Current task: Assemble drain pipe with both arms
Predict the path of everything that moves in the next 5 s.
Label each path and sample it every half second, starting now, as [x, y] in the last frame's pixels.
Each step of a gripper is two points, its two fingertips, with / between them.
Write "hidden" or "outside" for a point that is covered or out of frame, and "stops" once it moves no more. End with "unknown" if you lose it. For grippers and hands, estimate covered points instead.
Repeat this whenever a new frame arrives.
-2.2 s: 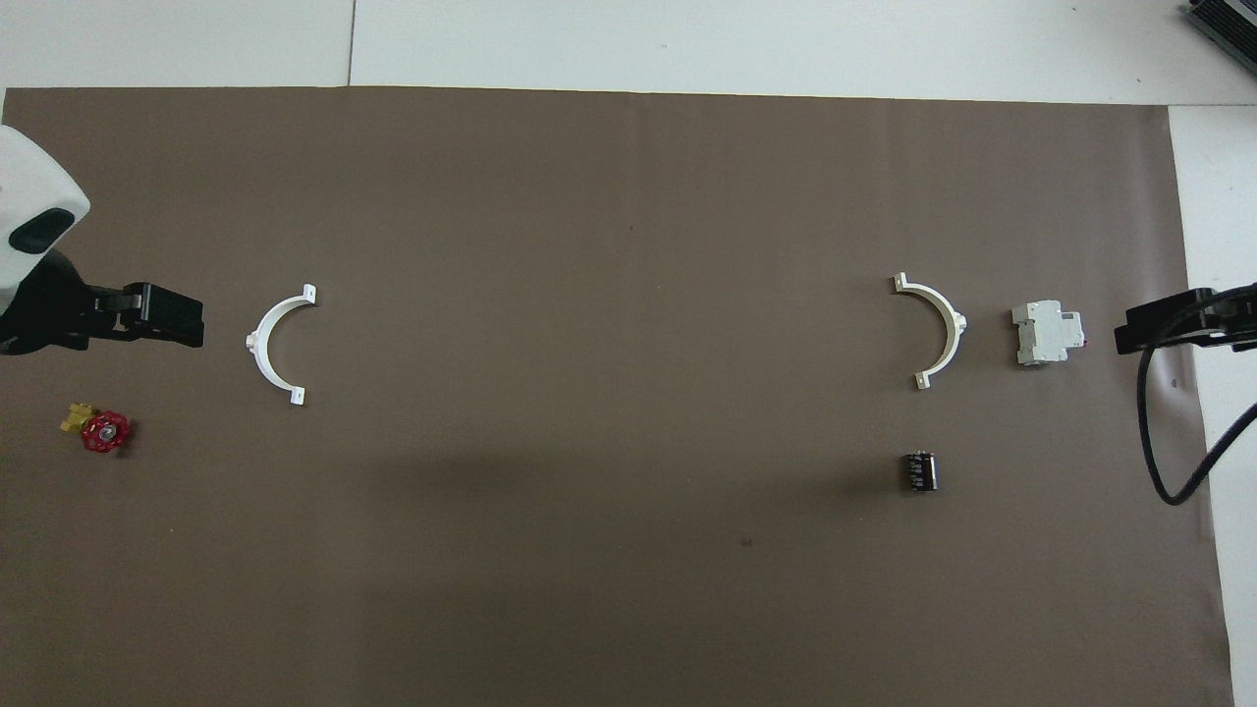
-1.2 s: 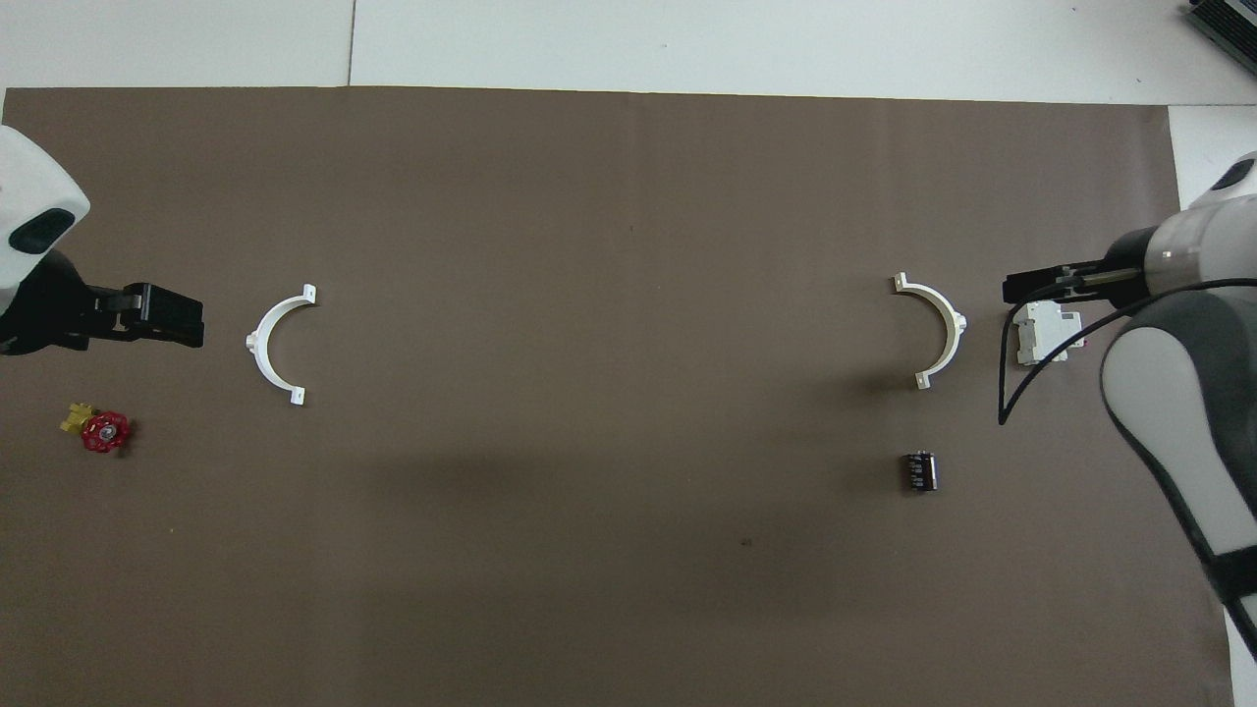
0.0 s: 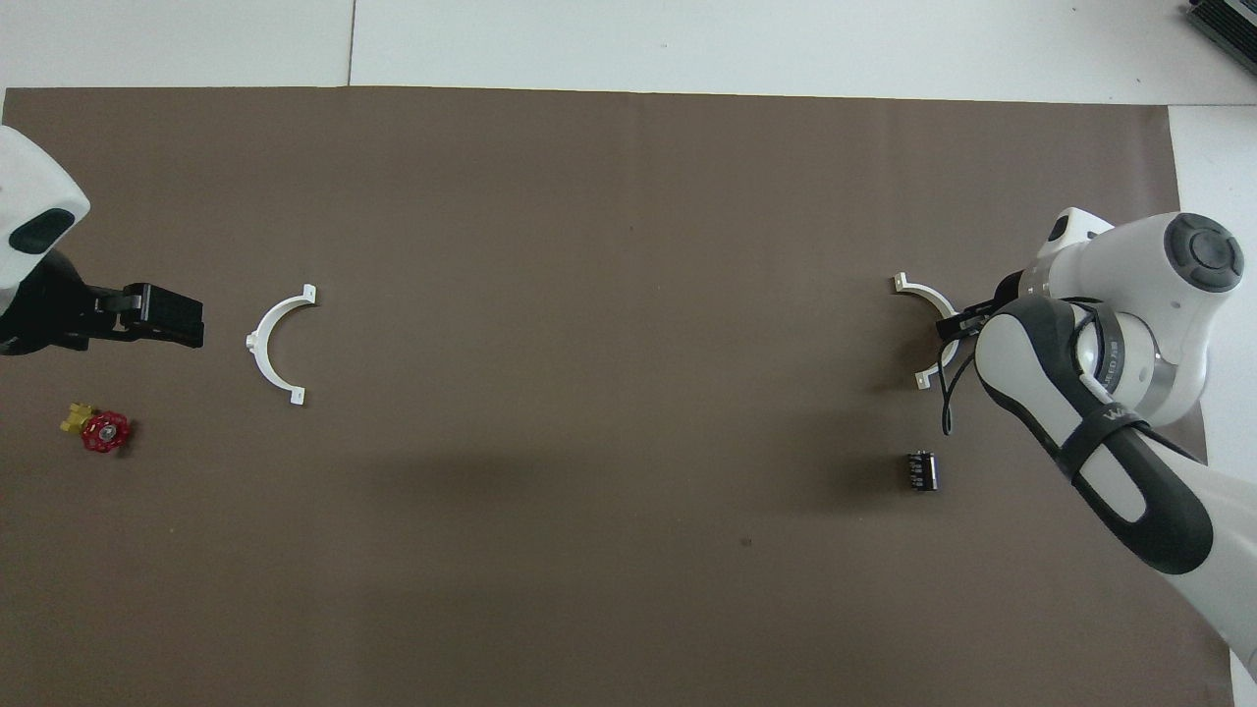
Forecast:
white half-ring pipe clamp: [933, 330] [933, 328] [809, 294] [668, 335] [614, 358] stops
robot's left gripper: [189, 332]/[79, 335] [189, 332]/[79, 336] [189, 332]/[79, 336] [189, 332]/[79, 336] [189, 332]/[79, 336] [189, 332]/[79, 336] [189, 333]/[80, 337] [189, 333]/[80, 337] [204, 320]/[105, 328] [255, 309]/[176, 324] [280, 323]/[210, 341]
robot's right gripper: [995, 325]/[952, 340] [957, 311]/[944, 314] [849, 303]/[834, 302] [709, 343]/[694, 342] [649, 370]/[634, 370] [647, 375]/[633, 376] [655, 372]/[639, 373] [696, 345]/[629, 346] [881, 275]/[803, 264] [1076, 290]/[988, 279] [1210, 327]/[1103, 317]

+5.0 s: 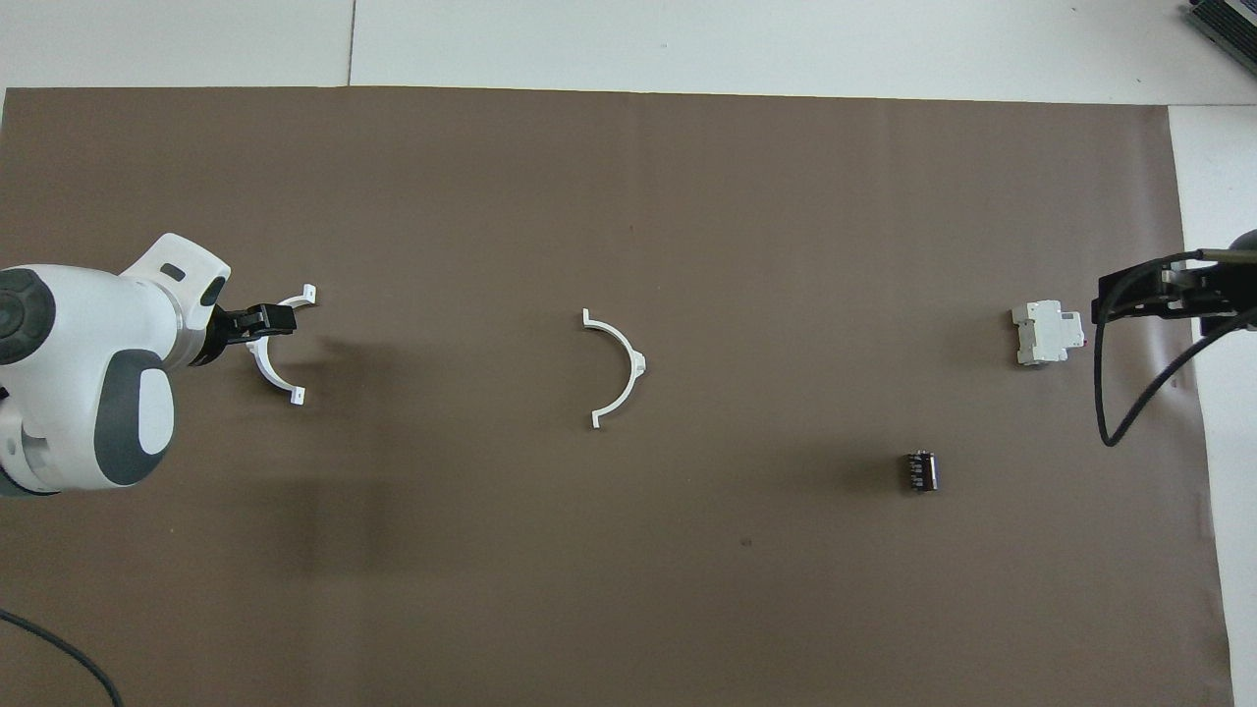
white half-ring pipe clamp: [279, 344] [279, 344] [279, 344] [287, 342] [299, 317] [389, 315] [513, 349] [546, 365] [559, 371] stops
robot's left gripper: [279, 322]/[208, 339] [287, 335]/[219, 356] [291, 344]/[230, 365] [271, 353]/[262, 356] [271, 327]/[266, 329] [410, 323]/[406, 326] [502, 372]/[498, 376] [546, 386]/[542, 390] stops
robot's right gripper: [1206, 326]/[1100, 315] [1195, 341]/[1080, 341] [1219, 353]/[1103, 358] stops

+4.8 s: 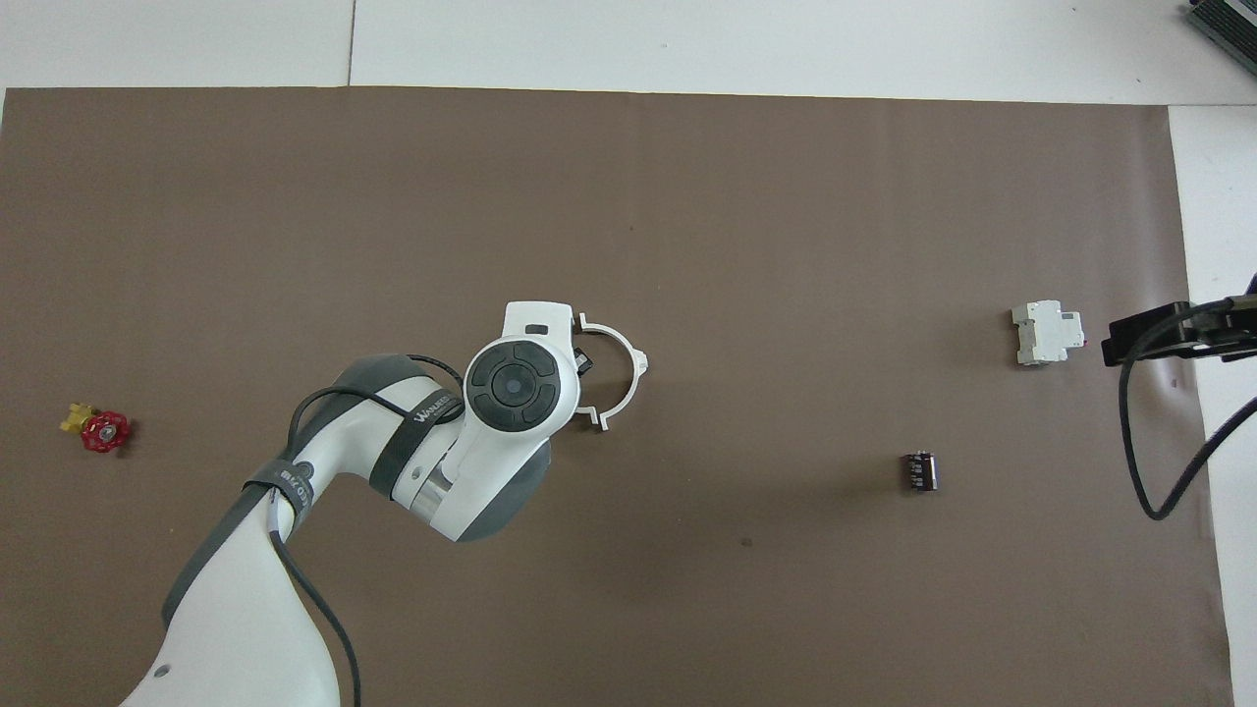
robot's left gripper: [550, 389]/[546, 393] [552, 395]/[548, 398] [556, 398]/[552, 401] [556, 397]/[552, 401] [557, 396]/[553, 399] [558, 393]/[552, 399] [577, 376]/[531, 416] [579, 374]/[527, 418] [550, 355]/[491, 399] [381, 338]/[296, 378] [112, 373]/[2, 395]

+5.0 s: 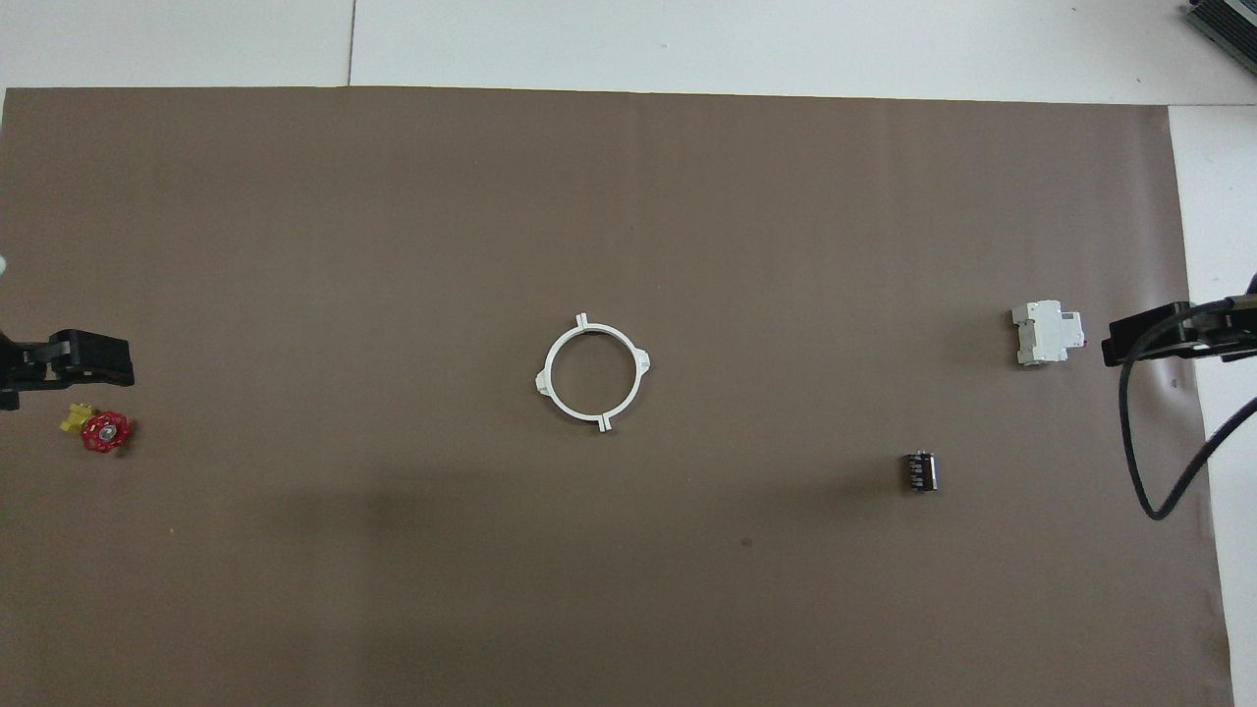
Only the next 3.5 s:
robot's left gripper: [118, 371]/[9, 395] [76, 384]/outside [95, 364]/outside [75, 335]/outside [77, 347]/outside [90, 309]/outside [119, 308]/[1, 308] [134, 307]/[17, 305]

